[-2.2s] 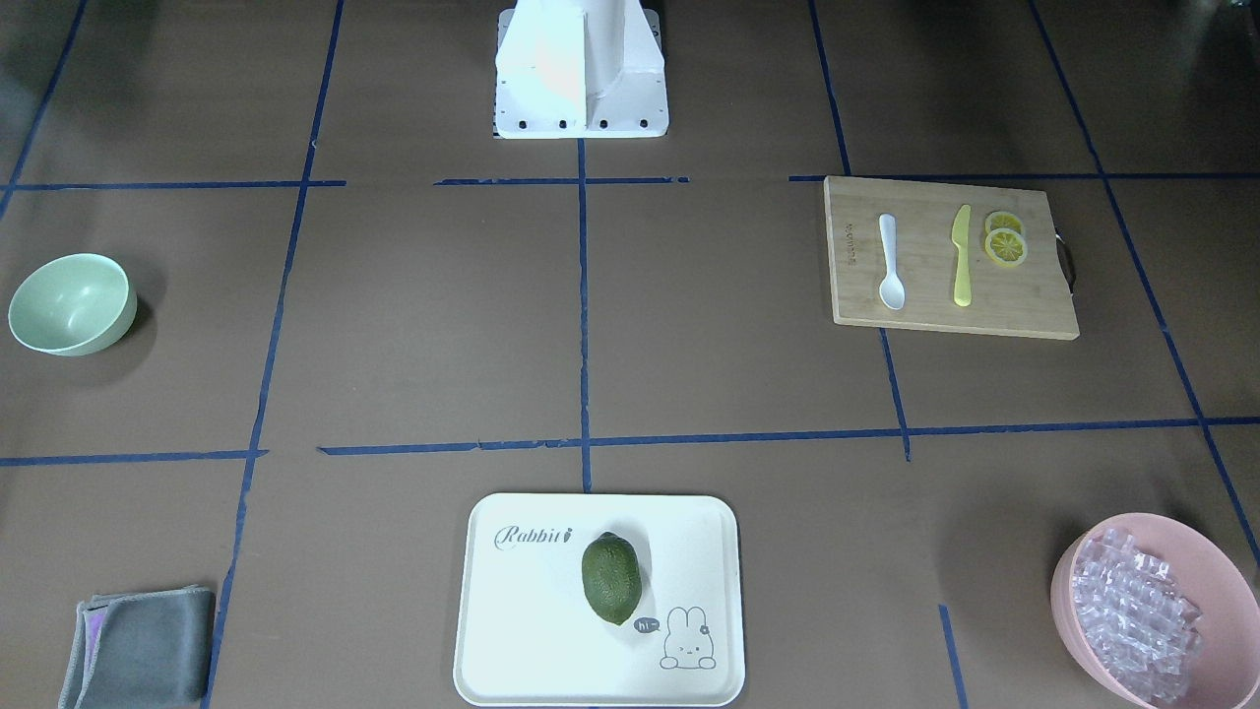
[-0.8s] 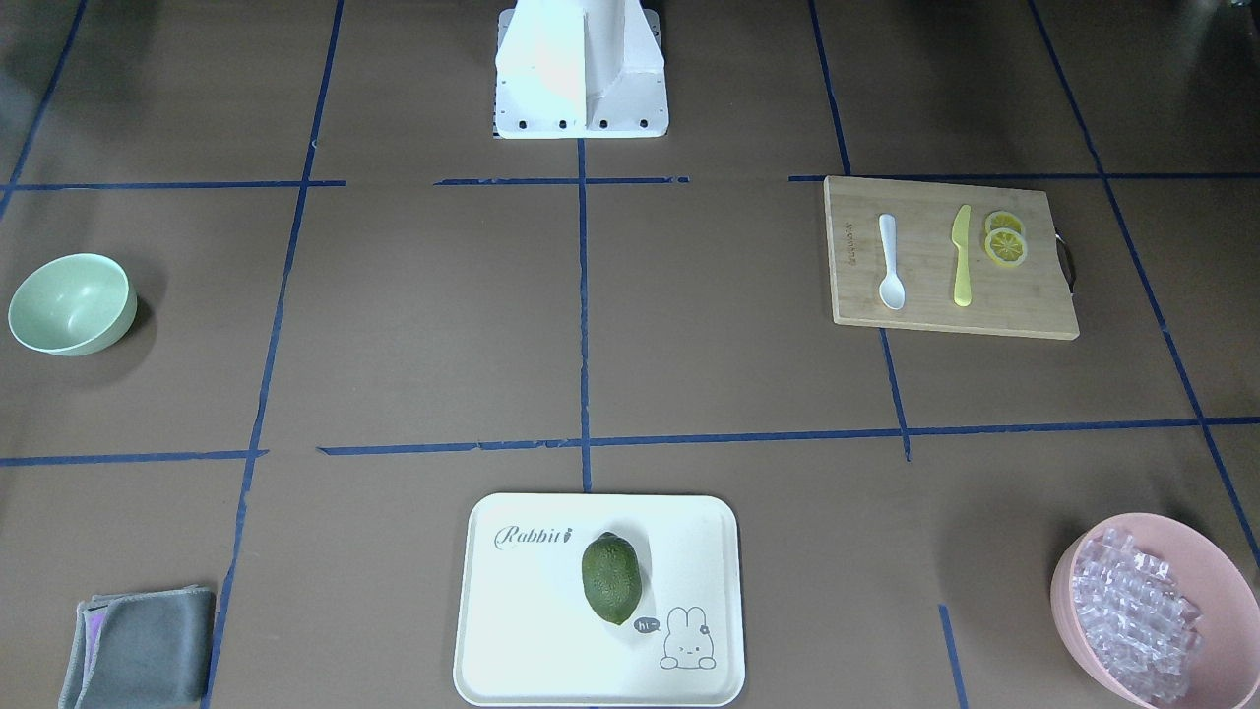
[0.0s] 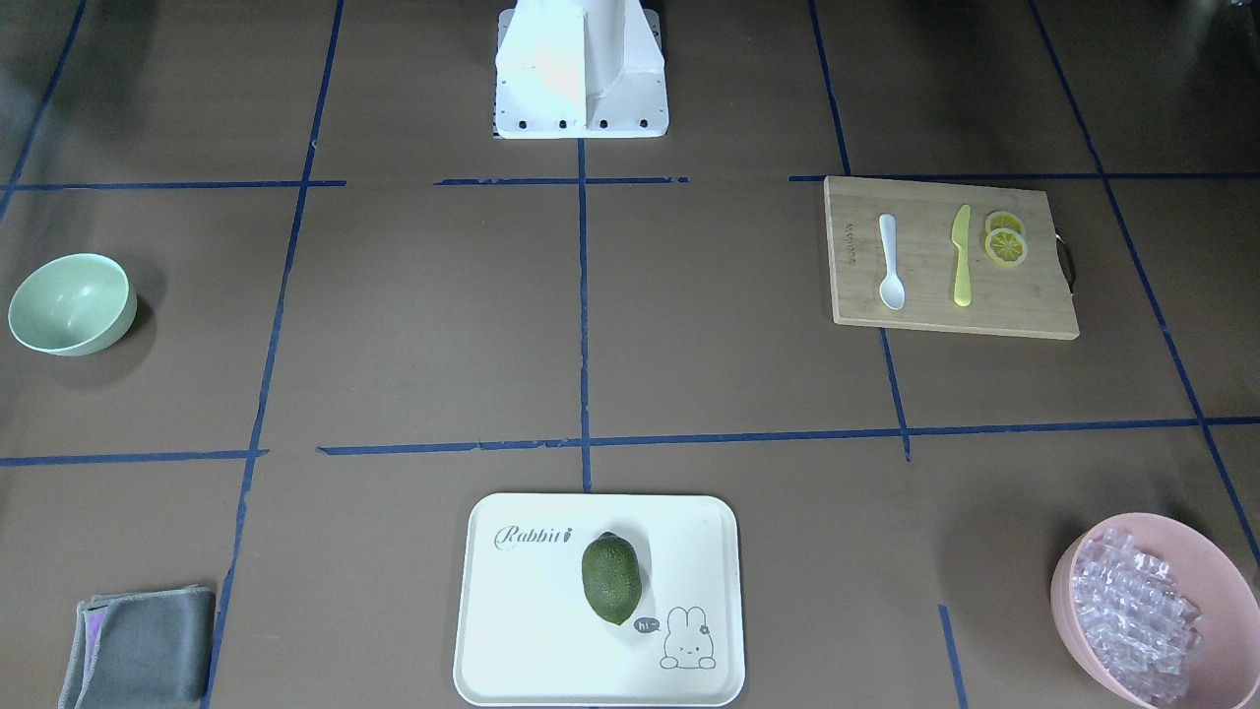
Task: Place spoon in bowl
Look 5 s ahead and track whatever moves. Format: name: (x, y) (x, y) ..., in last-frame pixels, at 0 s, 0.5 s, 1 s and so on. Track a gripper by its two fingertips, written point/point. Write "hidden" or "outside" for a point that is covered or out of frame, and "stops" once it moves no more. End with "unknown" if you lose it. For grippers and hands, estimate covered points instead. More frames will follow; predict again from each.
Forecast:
mint green bowl: (73, 305) (73, 305) (81, 302) (91, 299) (162, 293) (329, 286) (479, 294) (584, 300) stops
robot's left gripper: outside outside outside/(1258, 174) outside/(1258, 173) outside/(1257, 167) outside/(1252, 165) outside/(1249, 164) outside/(1244, 165) outside/(1220, 174) (1144, 239)/(1080, 227) (959, 277)/(894, 267)
robot's right gripper: outside (6, 293)/outside (58, 301)/outside (46, 309)/(30, 313) (94, 308)/(91, 308) (319, 290)/(316, 291) (506, 290)/(503, 290) (542, 299)/(539, 299) (550, 296)/(531, 295) (501, 267)/(437, 265) (283, 259)/(213, 260)

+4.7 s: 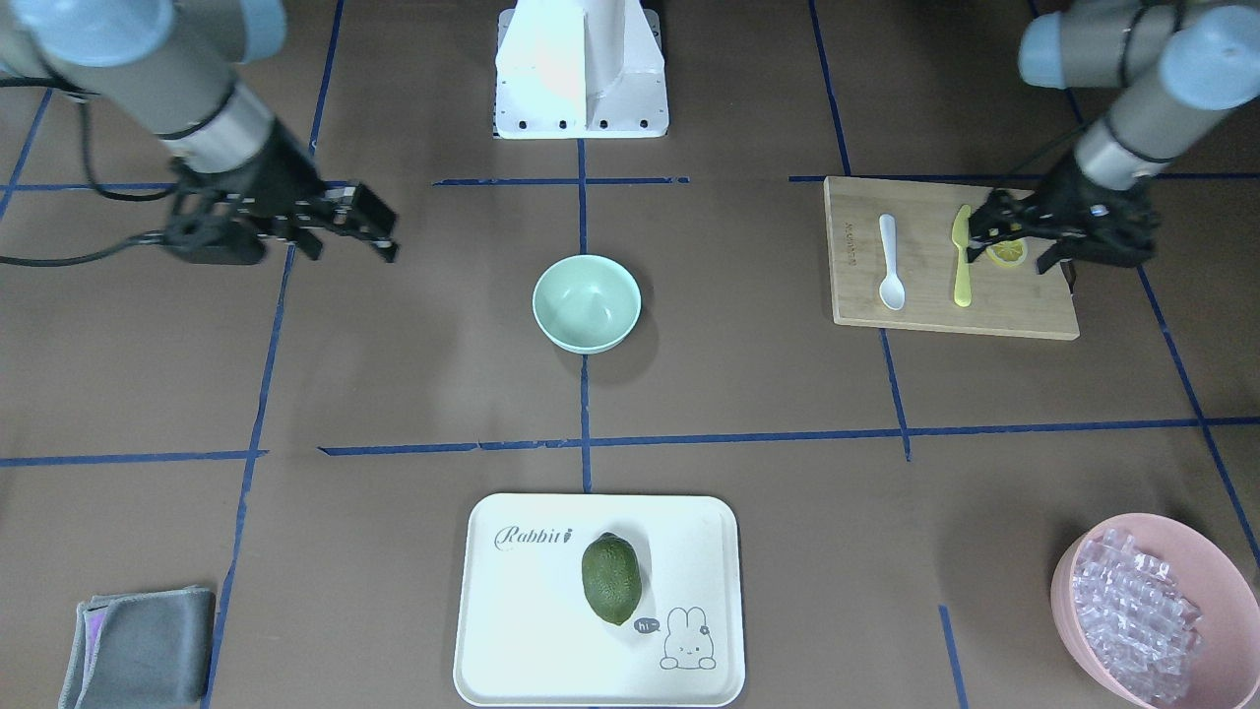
white plastic spoon: (890, 266) (890, 266) (890, 266) (890, 266) (890, 266) (841, 265) (750, 263) (660, 261) (609, 266) (602, 280) (595, 293)
robot's left gripper: (1042, 269)/(977, 259) (926, 274)/(867, 263) (917, 266)/(861, 256) (911, 266)/(865, 258) (904, 267)/(873, 262) (888, 265)/(877, 263) (813, 255)/(801, 252) (653, 250)/(642, 247) (609, 262)/(597, 258) (597, 272)/(585, 268) (605, 275)/(575, 266)
robot's right gripper: (401, 256)/(332, 254) (231, 258)/(157, 264) (215, 258)/(141, 265) (214, 259)/(140, 265) (214, 259)/(140, 265) (213, 259)/(139, 265) (208, 259)/(134, 265) (198, 263)/(124, 267) stops

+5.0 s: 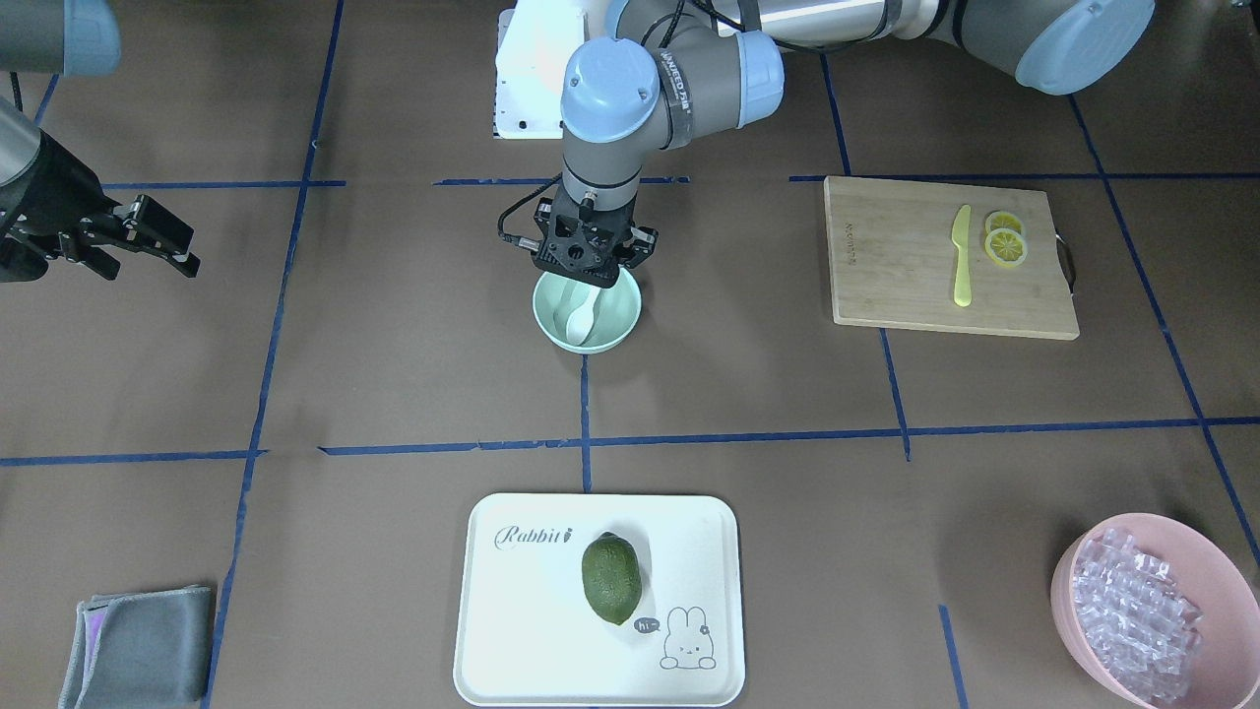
robot's left gripper: (605, 275)/(575, 266) (636, 293)/(587, 280) (845, 300)/(789, 286) (1192, 260)/(1120, 241) outside outside outside outside outside outside outside
robot's right gripper: (195, 270)/(121, 272) (166, 272)/(90, 277) (6, 293)/outside outside outside outside outside outside outside stops

